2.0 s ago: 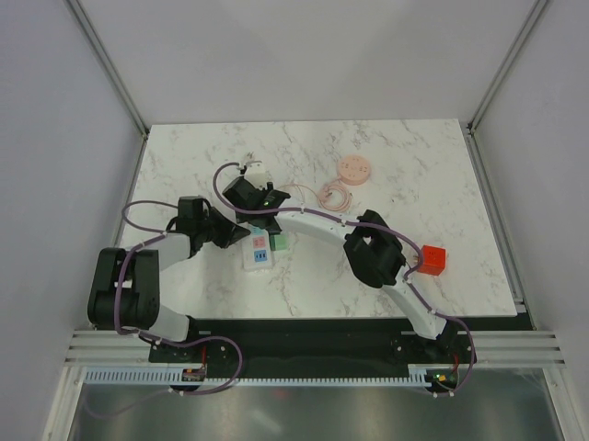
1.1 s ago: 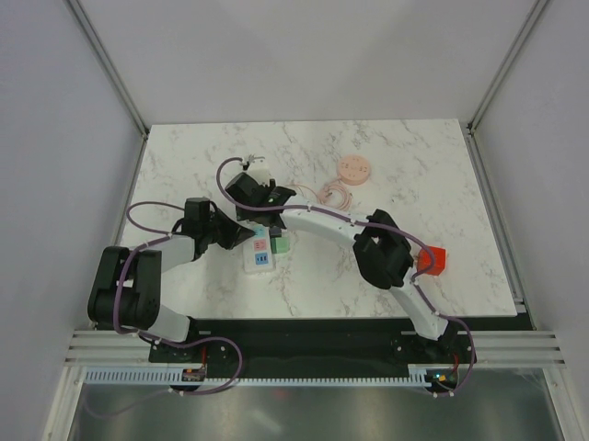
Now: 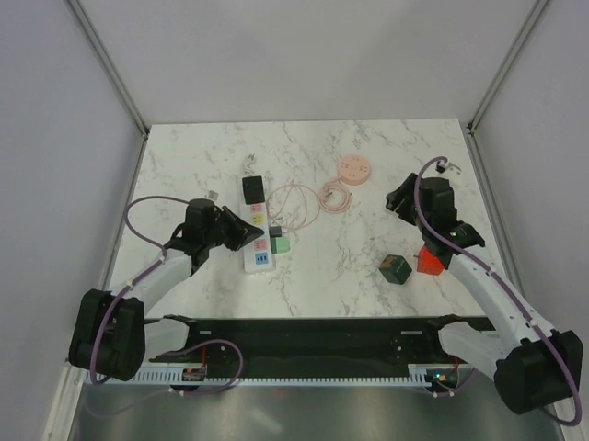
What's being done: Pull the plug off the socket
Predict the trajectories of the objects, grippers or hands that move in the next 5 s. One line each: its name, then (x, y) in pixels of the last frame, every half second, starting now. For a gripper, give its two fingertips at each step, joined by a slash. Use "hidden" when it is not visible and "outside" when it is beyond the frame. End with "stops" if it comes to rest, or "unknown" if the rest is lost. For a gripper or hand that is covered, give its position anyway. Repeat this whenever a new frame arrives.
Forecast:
robot's left gripper: (262, 231)/(262, 231) (269, 242)/(269, 242) (279, 253)/(279, 253) (277, 249)/(277, 249) (276, 251)/(276, 251) (275, 248)/(275, 248) (269, 244)/(269, 244) (256, 239)/(256, 239) (257, 235)/(257, 235) stops
robot's right gripper: (388, 196)/(406, 206) (398, 230)/(415, 239) (387, 238)/(403, 246) (388, 239)/(405, 246) (388, 237)/(410, 246) (389, 214)/(418, 223) (338, 200)/(366, 207) (258, 184)/(287, 185) (247, 183)/(275, 181) (241, 186)/(266, 183) (243, 189)/(263, 187)

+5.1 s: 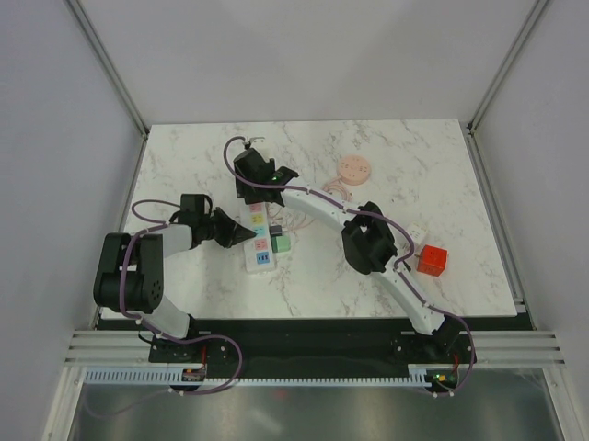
white power strip: (258, 225) (258, 235) (256, 241) stops
black cube adapter: (253, 190) (254, 198) (254, 204) (256, 206) (254, 201) (258, 188) (393, 173) (435, 204) (437, 218) (436, 227) (435, 231)
light green plug: (282, 243) (283, 254) (280, 261) stops
dark gray charger plug: (275, 231) (277, 241) (274, 247) stops
thin pink cable: (294, 207) (295, 213) (296, 218) stops
robot's left gripper: (254, 234)/(254, 234) (254, 225)/(254, 225) (253, 231)/(253, 231) (255, 233)/(255, 233) (255, 233)/(255, 233) (253, 231)/(253, 231) (256, 213)/(256, 213) (262, 211)/(262, 211) (262, 215)/(262, 215) stops
robot's right gripper: (242, 189)/(263, 187) (244, 198)/(265, 196) (243, 203)/(264, 201) (246, 204)/(267, 202) (243, 199)/(264, 196) (249, 183)/(272, 181) (384, 163)/(404, 171) (438, 208)/(453, 224) (435, 213)/(449, 229) (435, 214)/(448, 230) (433, 221)/(447, 236)

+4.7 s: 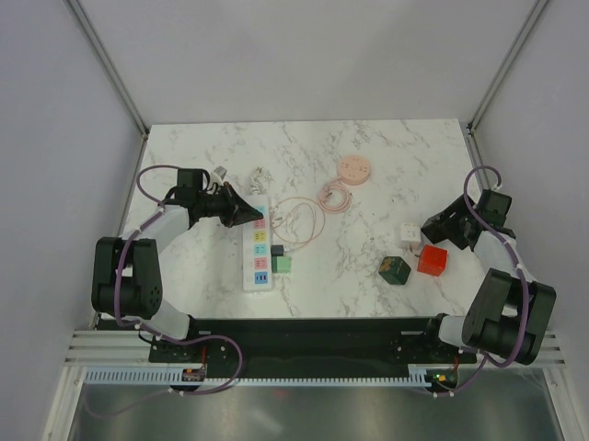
black cube adapter: (435, 230) (435, 232) (436, 227) hidden (445, 216) stops
robot's left gripper: (262, 216)/(262, 216) (262, 216)/(262, 216) (263, 216)/(263, 216) (263, 216)/(263, 216) (264, 223)/(264, 223) (261, 235)/(261, 235) (257, 242)/(257, 242) (257, 245)/(257, 245) (258, 248)/(258, 248) stops
robot's right gripper: (433, 218)/(447, 234) (432, 222)/(446, 238) (432, 220)/(452, 240) (422, 197)/(449, 212) (333, 221)/(356, 223) (301, 239)/(314, 242) (293, 248)/(302, 251) (283, 240)/(297, 239) (284, 244)/(298, 237) (279, 247)/(288, 238) (277, 250)/(284, 242)

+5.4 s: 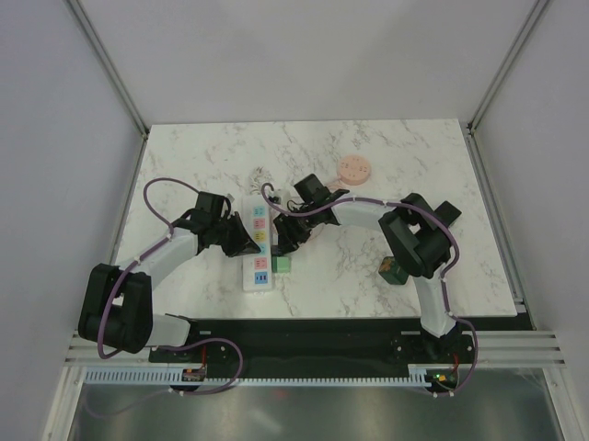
robot's left gripper: (259, 250)/(259, 250) (259, 250)/(259, 250) (259, 254)/(259, 254) (259, 254)/(259, 254) (253, 253)/(266, 246) (242, 273)/(270, 267) (242, 283)/(272, 280) (245, 285)/(271, 281) (245, 285)/(272, 281) (249, 286)/(275, 282) (250, 286)/(276, 281)
robot's right gripper: (278, 254)/(285, 246) (278, 253)/(282, 247) (279, 252)/(283, 247) (281, 247)/(285, 244) (279, 240)/(289, 235) (292, 257)/(305, 254) (295, 262)/(308, 259) (291, 260)/(303, 259) (288, 261)/(300, 263) (284, 266)/(293, 269) (280, 265)/(286, 268)

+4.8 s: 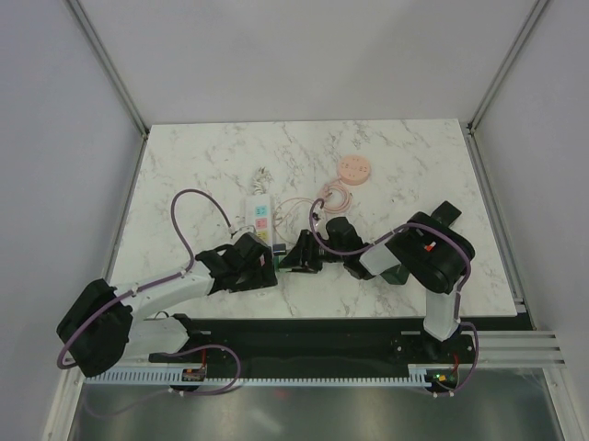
light green plug: (283, 263) (284, 261) (289, 257) (291, 256) (291, 255) (293, 255) (293, 255) (298, 255) (310, 266) (350, 252) (366, 250)
dark gray charger plug: (280, 249) (280, 247) (284, 244) (285, 243) (285, 243) stops
robot's left gripper: (250, 286)/(275, 282) (251, 286)/(276, 281) (258, 284)/(282, 277) (261, 284)/(284, 277) stops
robot's right gripper: (279, 265)/(287, 268) (281, 263)/(286, 266) (288, 260)/(292, 262) (290, 258)/(294, 261) (290, 257)/(295, 259) (292, 258)/(297, 259) (293, 259)/(297, 261) (299, 259)/(303, 260) (308, 269)/(313, 271) (356, 253)/(363, 255) (362, 251)/(375, 255)

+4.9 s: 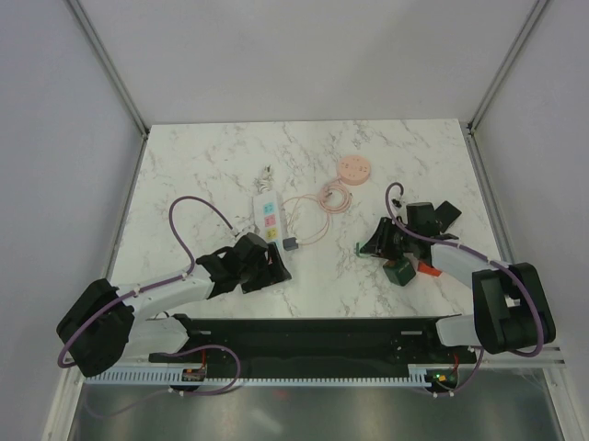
white power strip: (271, 238) (271, 238) (271, 238) (270, 239) (270, 239) (270, 239) (270, 240) (270, 240) (263, 242) (245, 238) (236, 232)
dark gray charger plug: (290, 243) (290, 243) (290, 243) (288, 244) (288, 244) (288, 245) (289, 245) (293, 243) (304, 241) (317, 240) (318, 242)
robot's left gripper: (265, 284)/(288, 276) (265, 285)/(288, 277) (265, 285)/(288, 277) (264, 285)/(287, 277) (264, 285)/(287, 277) (263, 286)/(287, 277) (264, 287)/(287, 278) (264, 287)/(287, 278) (260, 289)/(284, 280) (240, 284)/(264, 272) (235, 270)/(259, 259)
robot's right gripper: (362, 250)/(369, 253) (363, 249)/(381, 254) (327, 244)/(345, 247) (289, 246)/(306, 253) (284, 242)/(295, 247) (285, 241)/(291, 244) (288, 242)/(293, 245) (290, 242)/(295, 244) (303, 238)/(310, 239) (321, 235)/(328, 236) (315, 241)/(322, 241)

